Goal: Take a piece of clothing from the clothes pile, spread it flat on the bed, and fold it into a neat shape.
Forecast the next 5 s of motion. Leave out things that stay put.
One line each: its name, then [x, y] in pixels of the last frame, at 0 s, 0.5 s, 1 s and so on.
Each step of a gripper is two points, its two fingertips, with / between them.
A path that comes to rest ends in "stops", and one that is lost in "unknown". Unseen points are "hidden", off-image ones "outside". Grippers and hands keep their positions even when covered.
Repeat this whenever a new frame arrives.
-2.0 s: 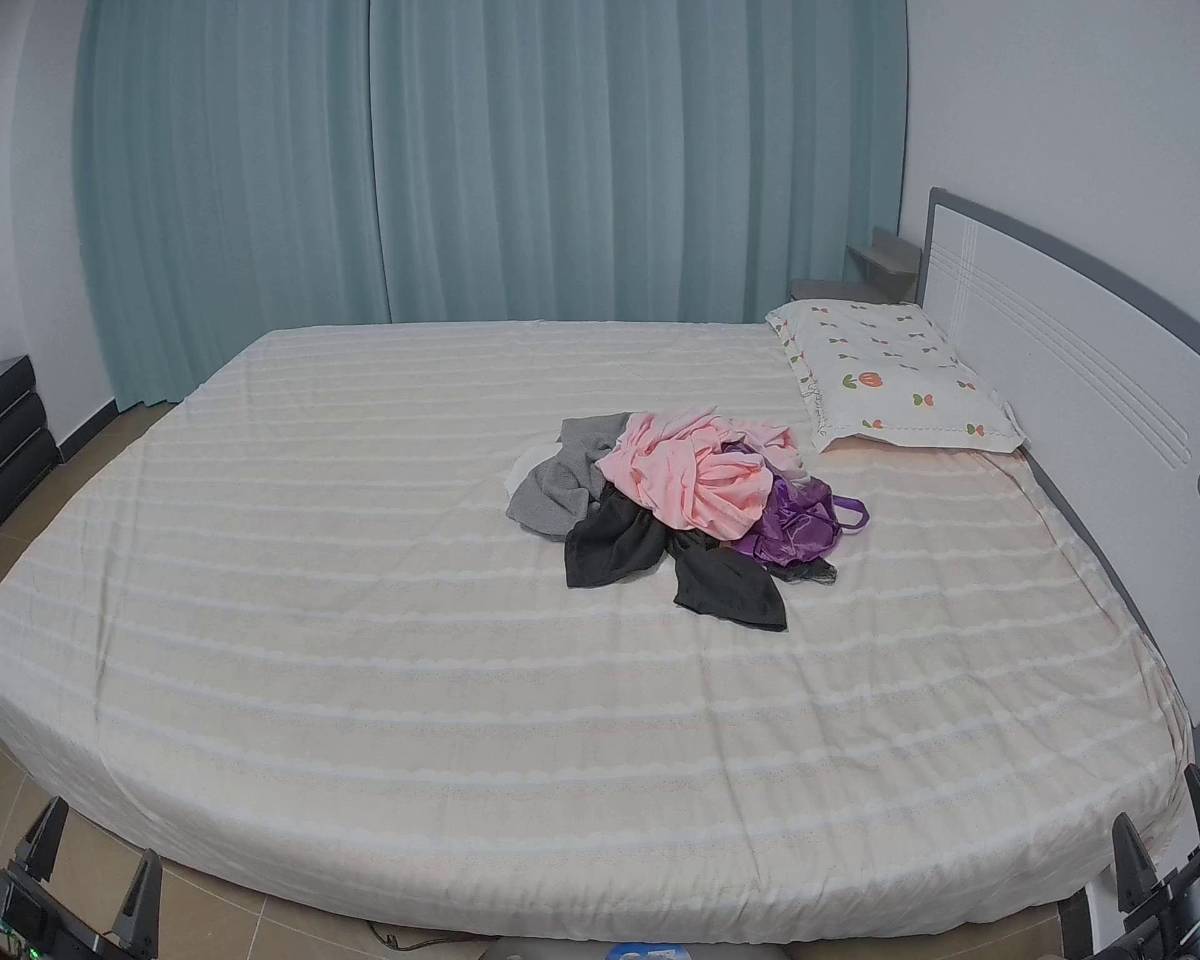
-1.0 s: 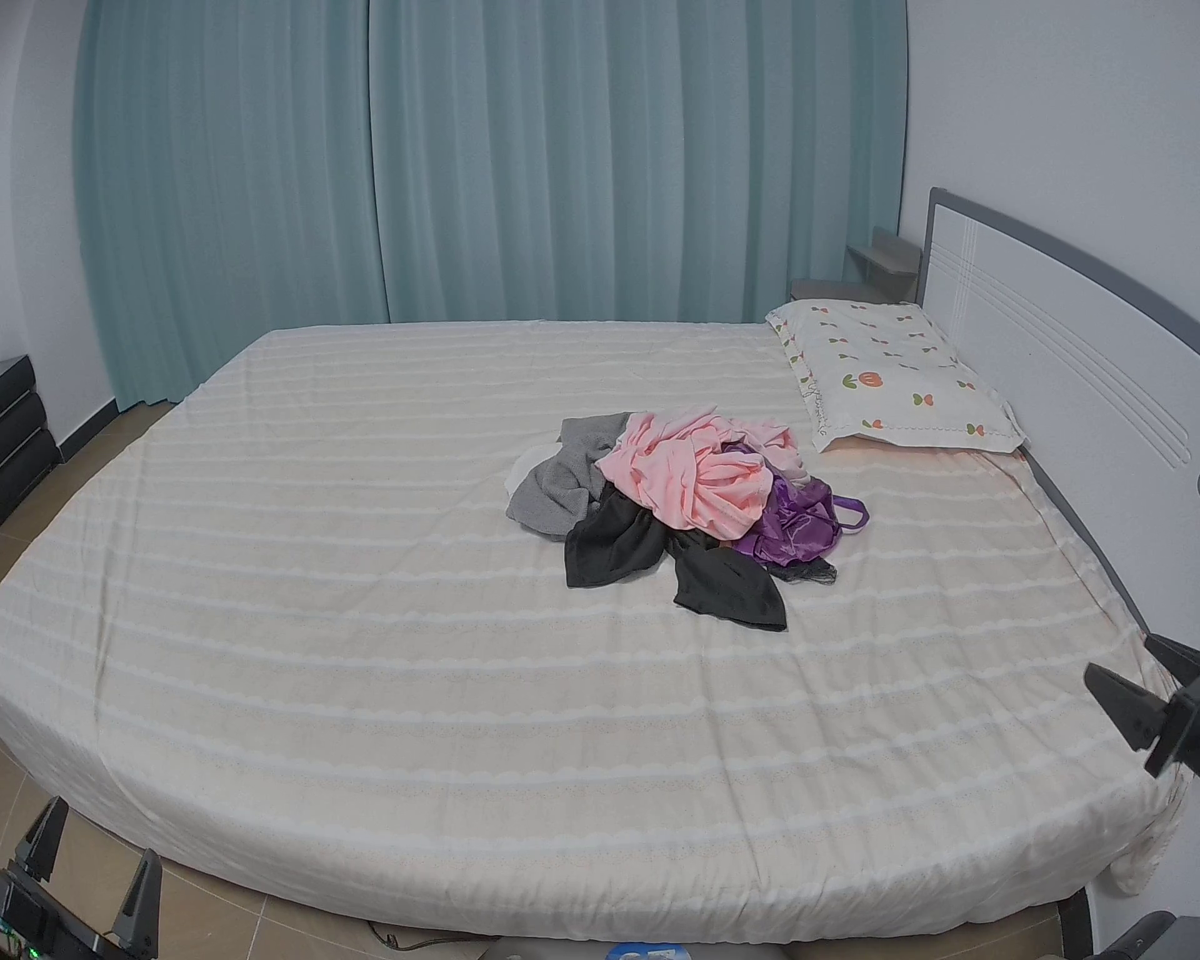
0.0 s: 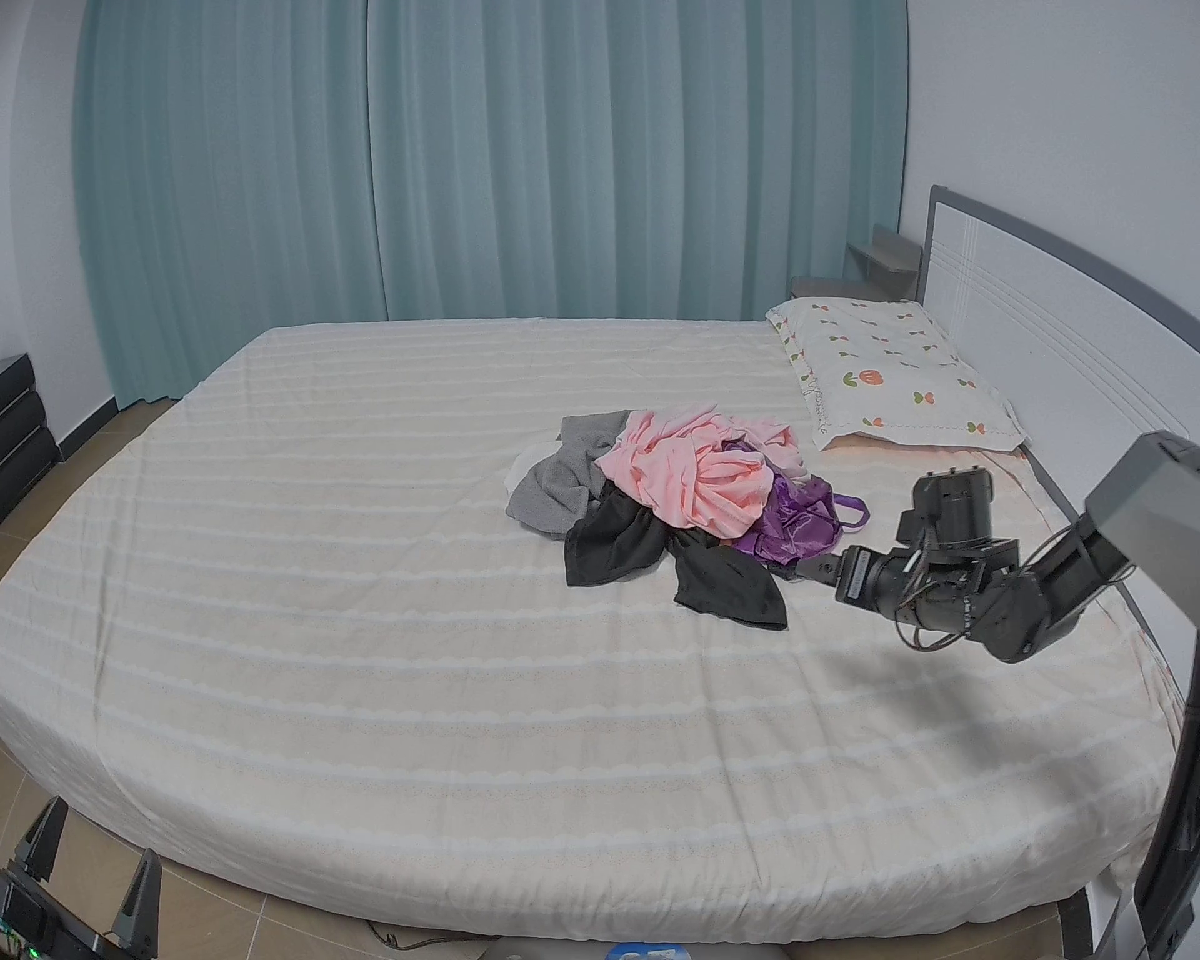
black T-shirt: [669, 553] [669, 553] [669, 553] [669, 554] [669, 559] [684, 564] [722, 596] [743, 606] [744, 613] [746, 620] [748, 622]
robot's left gripper: [63, 800]/[149, 851] [63, 800]/[149, 851] [63, 800]/[149, 851] [63, 800]/[150, 851] [63, 800]/[149, 851] [63, 800]/[149, 851] [63, 799]/[150, 852] [13, 743]/[85, 805] [151, 716]/[226, 784] [308, 701]/[393, 752] [430, 693]/[525, 731]
robot's right gripper: [802, 570]/[872, 593] [743, 599]/[809, 623] [729, 595]/[791, 621] [745, 598]/[750, 601] [757, 622]/[761, 625] [787, 605]/[790, 608] [800, 546]/[804, 550] [834, 492]/[838, 496] [839, 487]/[842, 490] [847, 466]/[850, 470] [851, 461]/[854, 465]

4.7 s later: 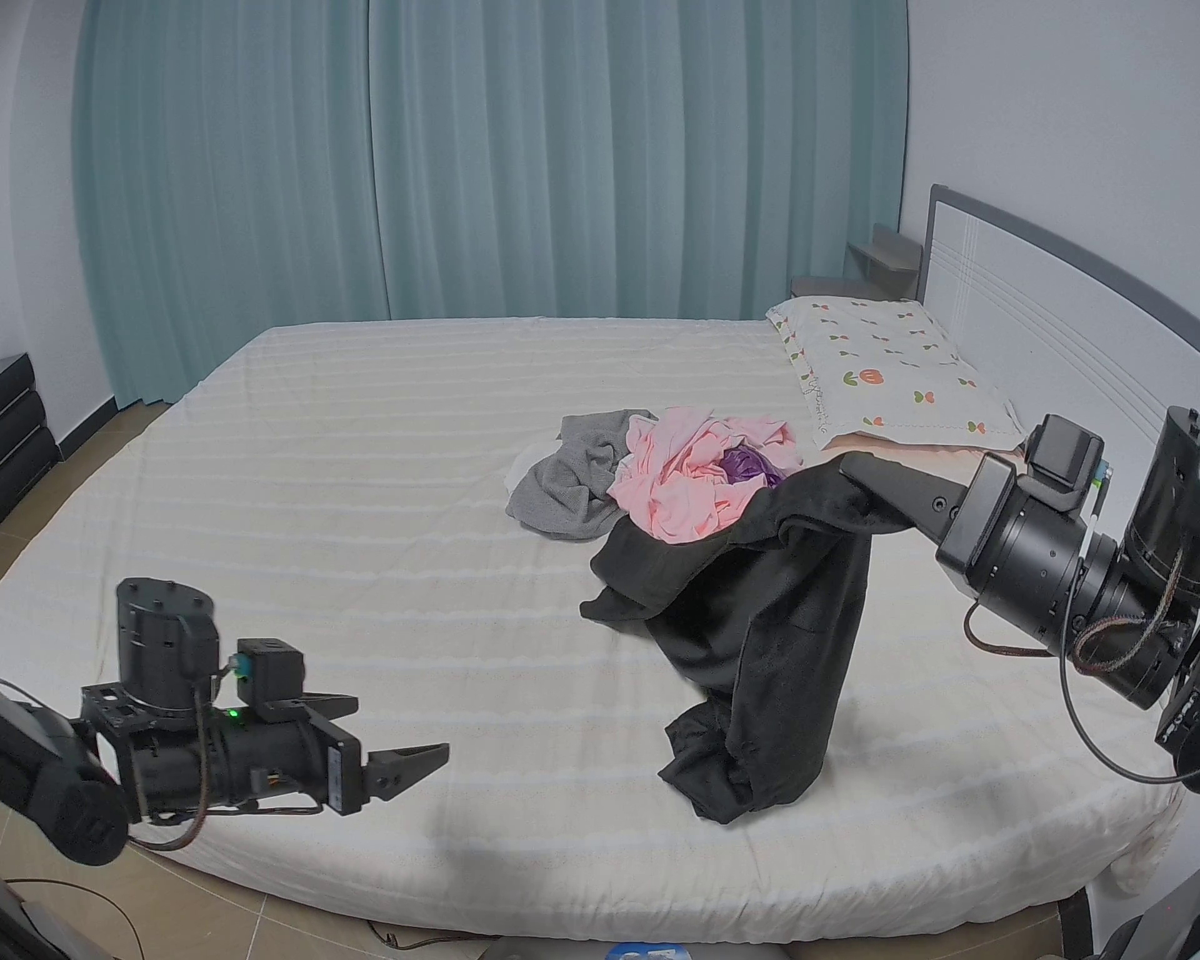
black T-shirt: [746, 622] [748, 622] [751, 622] [755, 619] [761, 618] [757, 624] [741, 572] [715, 575] [684, 642] [659, 697] [656, 705]
robot's left gripper: [354, 701]/[442, 747] [465, 679]/[561, 712] [526, 671]/[618, 692] [564, 642]/[651, 655] [576, 626]/[656, 633] [576, 627]/[581, 627] [495, 529]/[501, 527] [352, 399]/[357, 395] [388, 542]/[393, 538] [396, 608]/[401, 605] [397, 623]/[402, 619]
robot's right gripper: [850, 465]/[853, 468] [851, 457]/[854, 461] [843, 457]/[846, 461] [844, 450]/[847, 454] [858, 443]/[860, 447] [873, 433]/[876, 437] [854, 369]/[857, 373] [887, 211]/[890, 216] [827, 451]/[830, 454] [824, 538]/[827, 541] [821, 562]/[825, 565]

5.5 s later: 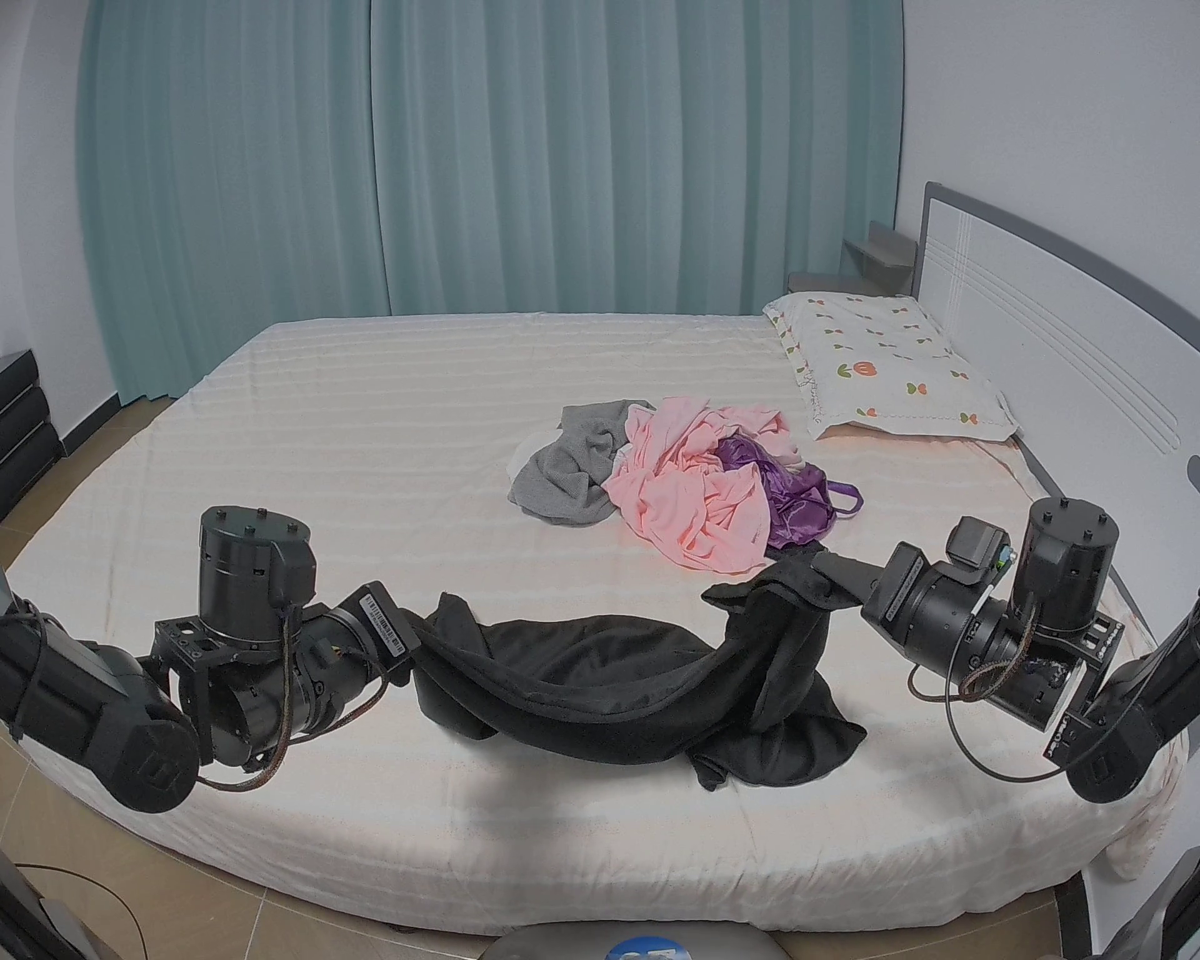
black T-shirt: [656, 682] [656, 679] [687, 672] [713, 669] [729, 681] [734, 690] [735, 693] [737, 701] [735, 704] [717, 660] [695, 555]
pink garment: [696, 484] [698, 484] [740, 481] [800, 480] [854, 478] [903, 478] [948, 478] [962, 480] [965, 479] [952, 467] hidden
robot's left gripper: [400, 623]/[405, 620] [399, 615]/[404, 611] [400, 616]/[404, 612] [399, 618]/[404, 613] [399, 618]/[404, 614] [399, 619]/[404, 615] [397, 621]/[402, 617] [415, 645]/[420, 642] [409, 647]/[414, 643] [348, 602]/[354, 598] [335, 407]/[341, 401]
robot's right gripper: [820, 563]/[823, 566] [820, 560]/[823, 564] [822, 556]/[825, 559] [825, 553]/[828, 556] [826, 551]/[829, 554] [826, 550]/[829, 553] [826, 551]/[829, 554] [854, 565]/[857, 568] [909, 576]/[912, 579] [1027, 478]/[1028, 483] [1083, 259]/[1084, 266]

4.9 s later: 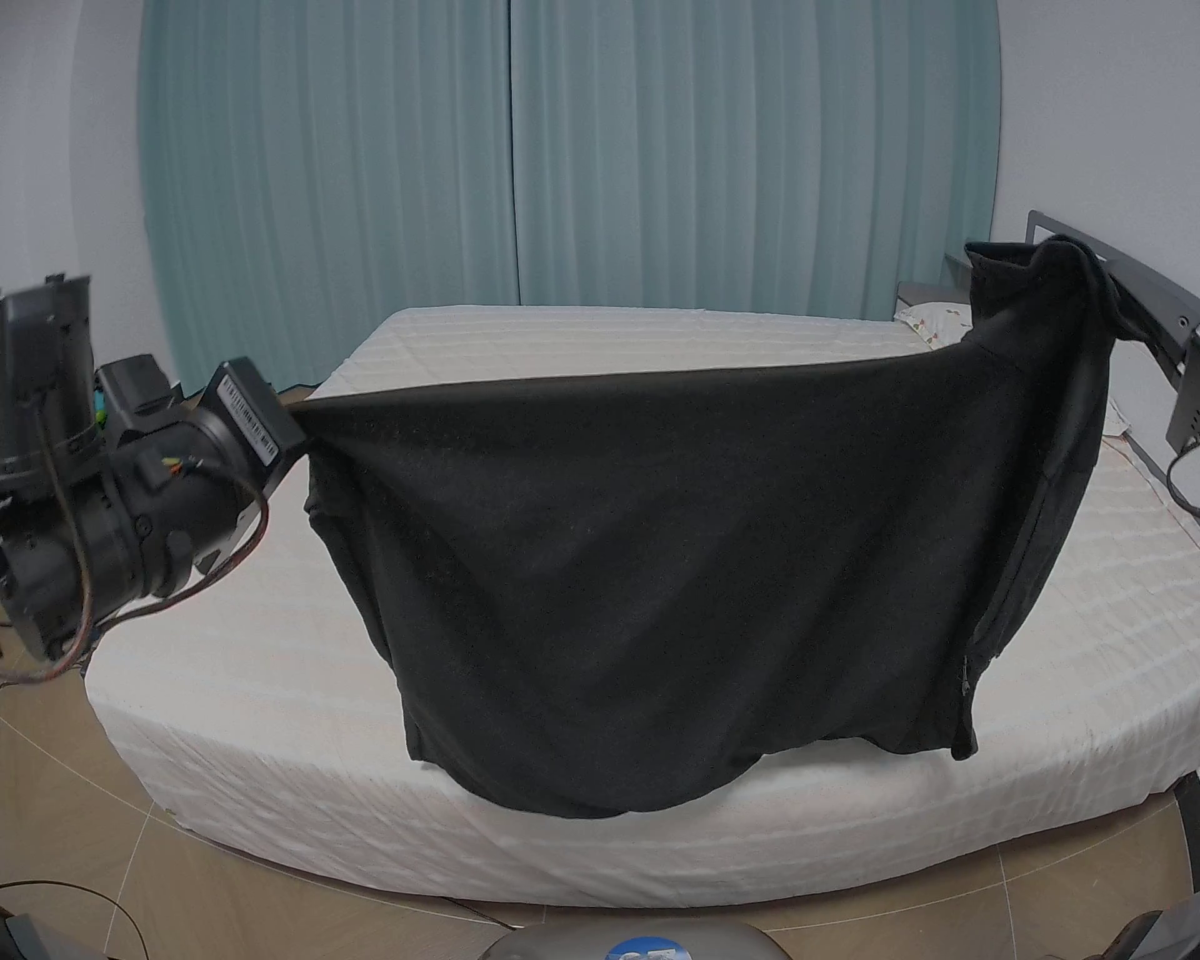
black T-shirt: [698, 557] [685, 561] [675, 628] [673, 678] [674, 702] [673, 720] stops
pink garment: hidden [957, 472] [976, 493] stops
robot's left gripper: [319, 425]/[324, 419] [398, 389]/[404, 384] [442, 442]/[447, 438] [473, 510]/[477, 507] [484, 552]/[490, 548] [447, 596]/[506, 549] [401, 579]/[457, 524] [391, 614]/[448, 551] [397, 661]/[441, 584] [414, 706]/[453, 626] [415, 713]/[455, 634]
robot's right gripper: [1104, 269]/[1105, 276] [990, 252]/[992, 258] [902, 339]/[906, 343] [850, 443]/[854, 447] [831, 513]/[834, 515] [808, 508]/[860, 547] [851, 497]/[902, 540] [849, 528]/[902, 570] [801, 597]/[867, 626] [781, 628]/[853, 645] [781, 631]/[853, 641]

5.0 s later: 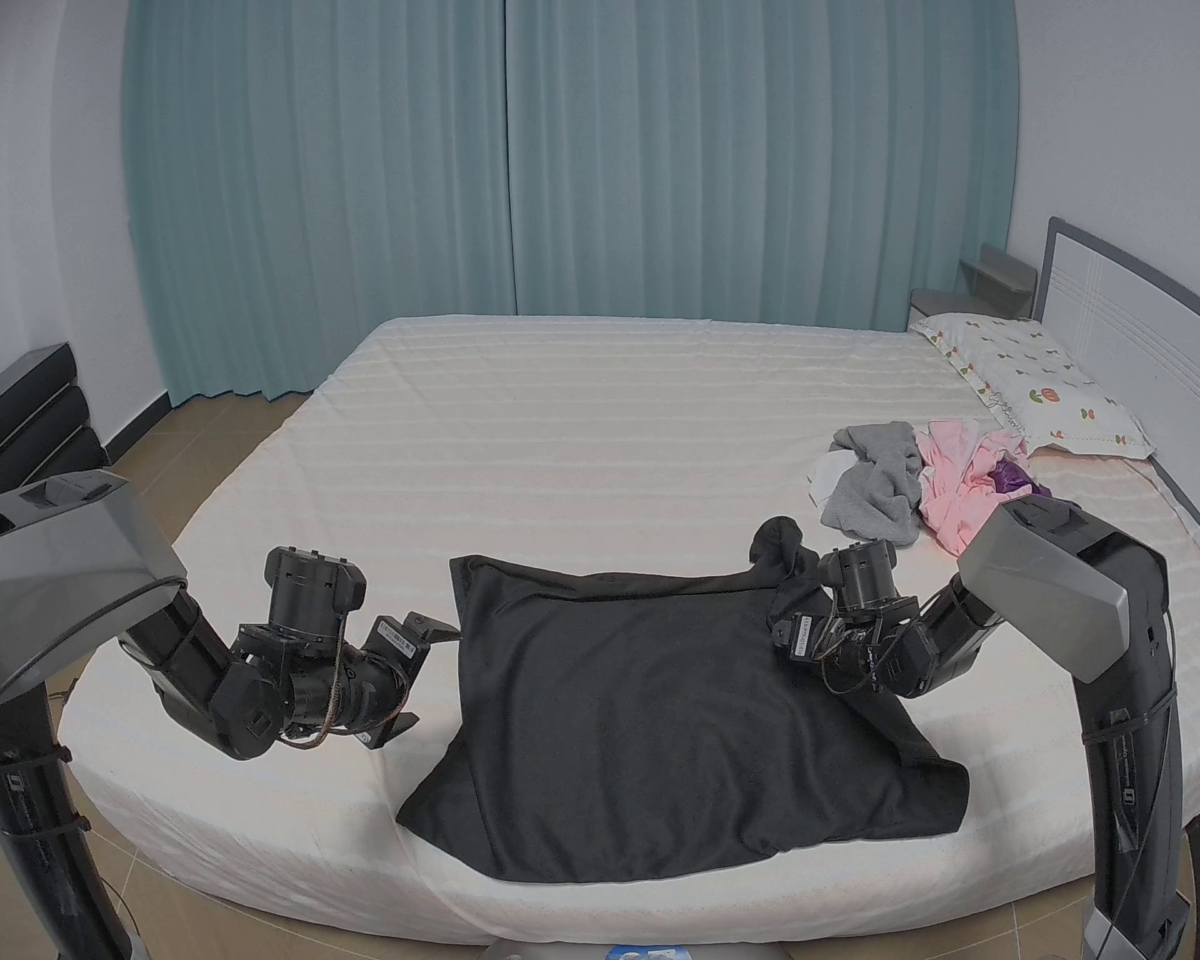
robot's left gripper: [415, 713]/[455, 634] [415, 714]/[455, 634] [414, 713]/[454, 634] [413, 712]/[453, 633] [413, 712]/[454, 633] [413, 711]/[453, 632] [412, 712]/[452, 633] [412, 712]/[453, 633] [412, 712]/[452, 633] [408, 715]/[449, 636] [404, 742]/[449, 662]
robot's right gripper: [781, 631]/[853, 641] [787, 629]/[859, 638] [836, 623]/[906, 630] [837, 610]/[906, 625] [775, 622]/[847, 631] [783, 638]/[826, 642] [833, 614]/[837, 615] [910, 582]/[913, 583] [901, 575]/[946, 597] [895, 573]/[948, 611] [886, 638]/[935, 686]

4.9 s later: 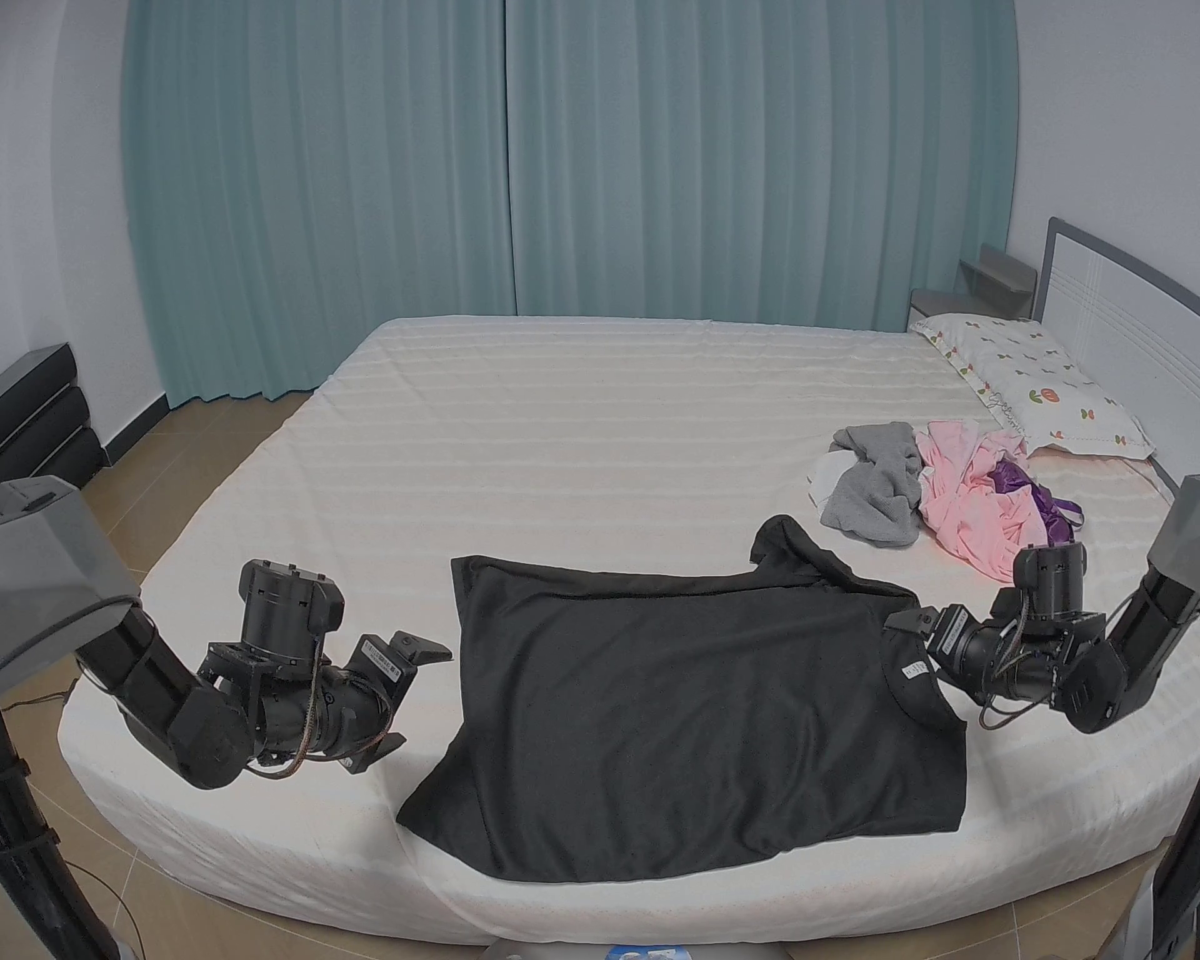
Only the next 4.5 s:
black T-shirt: [688, 713] [688, 699] [685, 688] [665, 687] [626, 686] [626, 676] [626, 666] [623, 663] stops
pink garment: [982, 499] [977, 495] [971, 489] [957, 488] [931, 490] [927, 485] stops
robot's left gripper: [402, 734]/[447, 654] [405, 764]/[452, 685] [407, 760]/[451, 680] [410, 761]/[455, 681] [407, 760]/[454, 681] [401, 760]/[447, 683] [349, 771]/[406, 710] [338, 773]/[392, 714] [358, 759]/[361, 756] [308, 776]/[312, 774]
robot's right gripper: [890, 625]/[939, 673] [883, 672]/[930, 719] [883, 680]/[930, 727] [883, 680]/[930, 727] [880, 685]/[928, 731] [877, 688]/[925, 734] [875, 694]/[924, 739] [874, 696]/[923, 742] [874, 690]/[922, 736] [876, 701]/[925, 745]

